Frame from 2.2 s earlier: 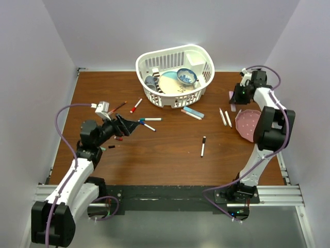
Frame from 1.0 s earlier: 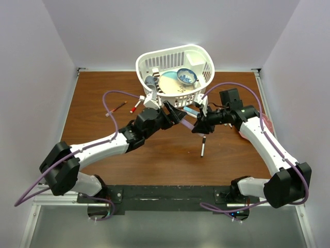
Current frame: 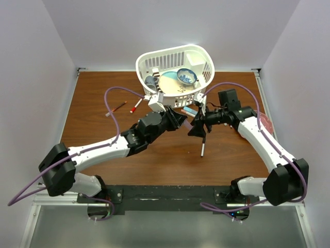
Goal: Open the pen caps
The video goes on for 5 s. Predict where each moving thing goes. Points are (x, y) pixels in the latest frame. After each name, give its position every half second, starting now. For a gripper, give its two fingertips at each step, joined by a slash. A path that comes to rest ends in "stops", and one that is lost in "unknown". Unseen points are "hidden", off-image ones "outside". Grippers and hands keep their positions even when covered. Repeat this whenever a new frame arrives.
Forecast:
pink highlighter: (193, 129) (192, 130) (189, 130) (188, 133) (185, 137) (185, 138) (193, 129) (200, 121) (208, 119) (216, 122) (220, 120)
pink highlighter cap: (185, 122) (186, 121) (181, 118) (182, 122) (157, 96) (127, 83) hidden hidden hidden (109, 130) (109, 130)
robot's left gripper: (184, 116)/(186, 116) (190, 117)/(191, 118) (184, 116)/(186, 117) (187, 123)/(188, 125) (173, 109)/(174, 111) (131, 87)/(133, 88) (116, 138)/(118, 137) (110, 143)/(112, 141) (105, 142)/(110, 135) (99, 116)/(110, 109) (103, 117)/(118, 116)
robot's right gripper: (188, 134)/(190, 125) (183, 138)/(183, 131) (183, 138)/(181, 133) (182, 137)/(181, 134) (178, 137)/(178, 136) (180, 140)/(180, 139) (191, 125)/(192, 123) (194, 124)/(195, 122) (206, 122)/(207, 120) (213, 123)/(215, 122) (218, 120)/(222, 119)

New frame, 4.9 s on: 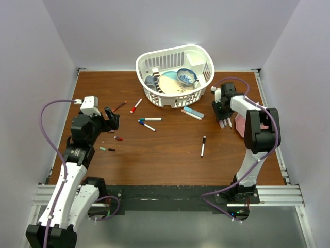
white marker with black tip: (203, 147) (203, 147) (203, 147) (203, 147) (202, 147) (197, 150) (190, 143) (184, 143) stops
black marker cap: (204, 140) (204, 140) (204, 140) hidden hidden (188, 147) (185, 138) (179, 137) stops
robot's left gripper: (103, 116)/(118, 115) (105, 116)/(120, 115) (105, 116)/(121, 115) (105, 116)/(121, 116) (105, 116)/(121, 116) (107, 116)/(122, 116) (144, 147)/(150, 145) (165, 140)/(169, 137) (174, 137)/(177, 134) (174, 132)/(177, 130) (179, 133)/(182, 132)
robot's right gripper: (218, 120)/(222, 119) (220, 110)/(226, 108) (209, 117)/(222, 108) (202, 147)/(210, 139) (198, 153)/(206, 145) (196, 151)/(196, 151) (190, 146)/(191, 146) (183, 145)/(183, 145) stops

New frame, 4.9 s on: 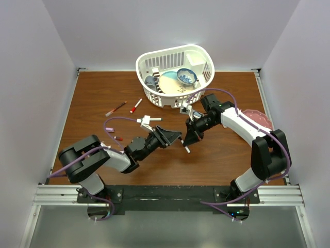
white marker with black tip: (184, 144) (184, 144) (184, 144) (185, 140) (186, 142) (190, 138) (193, 136) (202, 128) (215, 121) (217, 123) (216, 124)
black marker cap: (179, 137) (180, 136) (180, 136) (181, 132) hidden hidden hidden hidden (113, 139) stops
robot's left gripper: (179, 133)/(181, 132) (181, 132)/(184, 131) (183, 132)/(184, 132) (184, 128)/(185, 127) (132, 95)/(133, 95) (117, 131)/(118, 130) (110, 140)/(111, 139) (103, 136)/(113, 126) (110, 115)/(127, 116) (110, 117)/(127, 118) (114, 117)/(130, 120)
robot's right gripper: (183, 145)/(183, 144) (184, 144)/(184, 144) (183, 144)/(184, 143) (181, 144)/(181, 144) (181, 145)/(181, 144) (186, 140)/(186, 140) (187, 140)/(187, 139) (204, 129)/(204, 129) (214, 123)/(216, 122) (217, 121)/(222, 119) (181, 142)/(181, 132)

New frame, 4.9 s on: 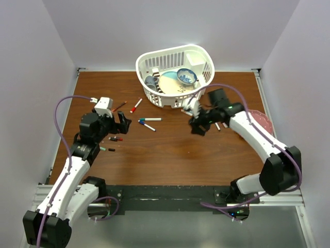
white marker with blue cap: (147, 126) hidden hidden hidden (152, 120) stops
robot's left gripper: (114, 118)/(130, 120) (96, 118)/(114, 116) (89, 119)/(108, 114) (91, 118)/(109, 114) (92, 117)/(110, 113) (93, 116)/(112, 113) stops
robot's right gripper: (191, 133)/(194, 124) (152, 143)/(155, 133) (151, 137)/(154, 129) (156, 130)/(156, 120) (164, 128)/(163, 123) (201, 118)/(207, 110) (199, 116)/(203, 110) (198, 115)/(201, 109) (195, 114)/(198, 108) (198, 121)/(200, 114) (199, 131)/(200, 124)

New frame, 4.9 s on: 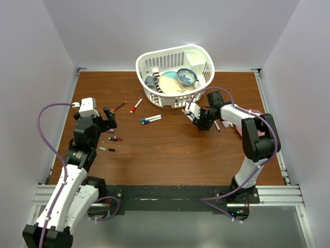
light blue highlighter: (194, 117) (193, 117) (192, 117) (194, 116) (194, 117) (184, 128) (175, 131) (173, 134) (173, 134) (172, 135) (171, 139)
light blue highlighter cap: hidden hidden (188, 112) (188, 112) (188, 112) (177, 125) (168, 128) (166, 131) hidden hidden hidden
robot's left gripper: (95, 117)/(113, 114) (95, 117)/(113, 114) (95, 117)/(113, 114) (95, 117)/(113, 114) (106, 114)/(124, 115) (134, 131)/(142, 130) (153, 132)/(161, 121) (161, 135)/(166, 129) (164, 133)/(167, 130) stops
robot's right gripper: (199, 129)/(200, 122) (198, 127)/(202, 121) (196, 125)/(201, 120) (199, 124)/(202, 121) (200, 124)/(201, 123) (197, 131)/(197, 130) (184, 136)/(184, 135) (181, 137)/(182, 135) (181, 139)/(181, 137) (179, 141)/(179, 140) (173, 153)/(173, 147)

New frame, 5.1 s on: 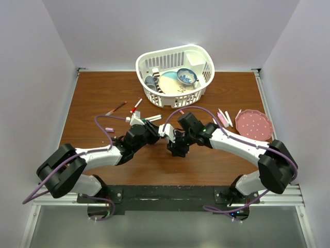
light blue highlighter: (171, 139) (172, 138) (174, 137) (175, 136) (175, 135) (173, 134) (183, 132) (188, 131) (201, 125) (214, 124) (221, 122)
light blue highlighter cap: hidden hidden (169, 128) (171, 129) hidden hidden hidden hidden (108, 143) stops
robot's left gripper: (165, 132)/(167, 130) (167, 128)/(169, 127) (168, 128)/(170, 127) (170, 127)/(174, 125) (171, 125)/(173, 124) (126, 95)/(128, 93) (116, 133)/(118, 131) (110, 141)/(112, 139) (105, 143)/(112, 135) (110, 123)/(122, 116) (109, 116)/(124, 115)
robot's right gripper: (172, 155)/(173, 147) (168, 147)/(173, 138) (168, 142)/(170, 141) (171, 141)/(173, 138) (171, 140)/(174, 137) (169, 141)/(171, 139) (182, 137)/(184, 134) (184, 137)/(186, 134) (193, 131)/(195, 128) (213, 128)/(216, 126) (219, 124)/(223, 122)

